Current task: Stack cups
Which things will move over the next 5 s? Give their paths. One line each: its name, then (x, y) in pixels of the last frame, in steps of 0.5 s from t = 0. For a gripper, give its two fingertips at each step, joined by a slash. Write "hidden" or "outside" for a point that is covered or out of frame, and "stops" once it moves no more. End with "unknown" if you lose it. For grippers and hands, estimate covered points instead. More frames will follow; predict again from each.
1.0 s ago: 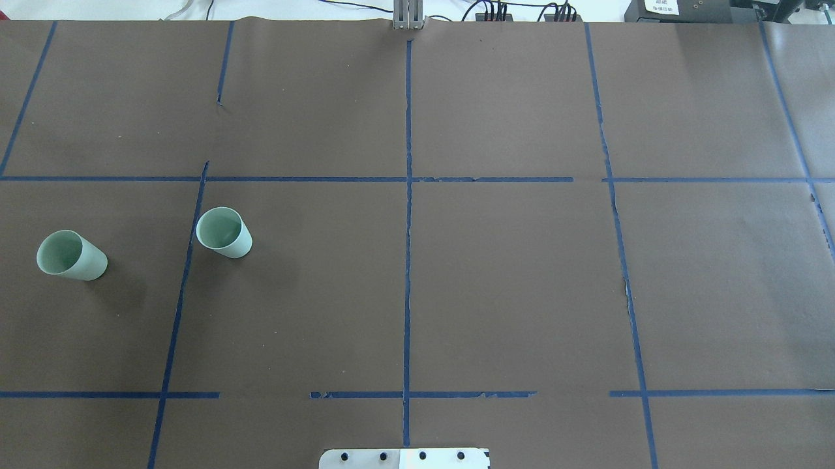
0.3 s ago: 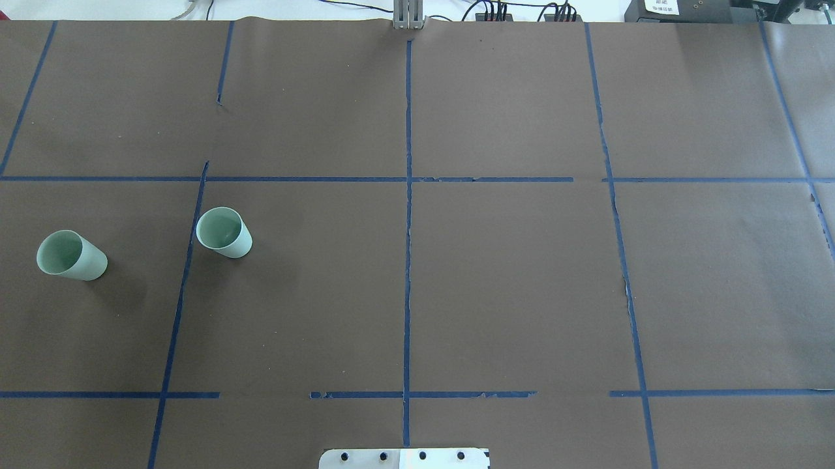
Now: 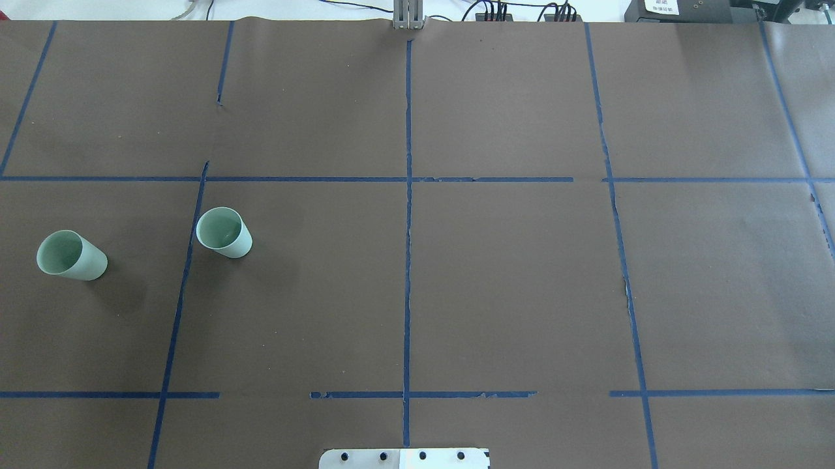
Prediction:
pale green cup: (72, 255) (72, 255) (72, 255) (72, 255) (72, 255) (73, 254) (76, 251) (78, 248) (77, 197) (104, 174) (162, 191)
robot's left gripper: outside outside outside outside outside/(29, 249) outside/(45, 256) (22, 258)/(62, 255) (56, 255)/(60, 254) (20, 191)/(22, 190) (107, 194)/(109, 193) (175, 209)/(177, 208)

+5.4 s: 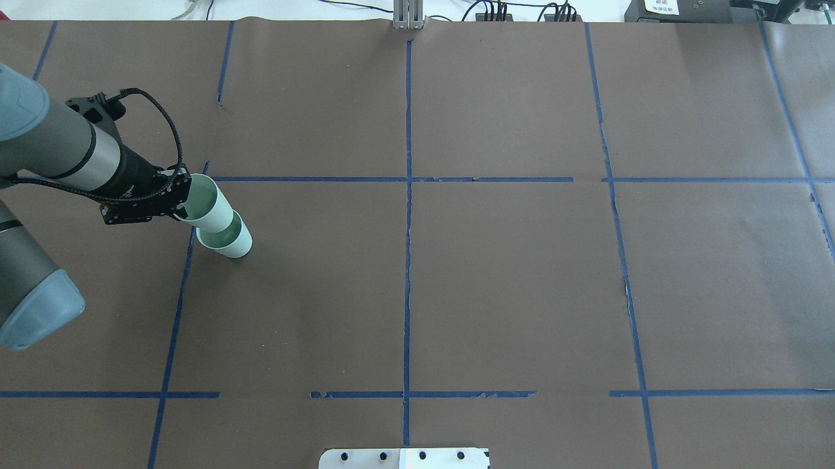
pale green cup: (203, 203) (211, 215) (216, 224) stops
robot's left gripper: (182, 215)/(183, 214) (188, 225)/(189, 225) (185, 231)/(196, 225) (144, 215)/(195, 196) outside/(45, 147) outside outside outside outside stops

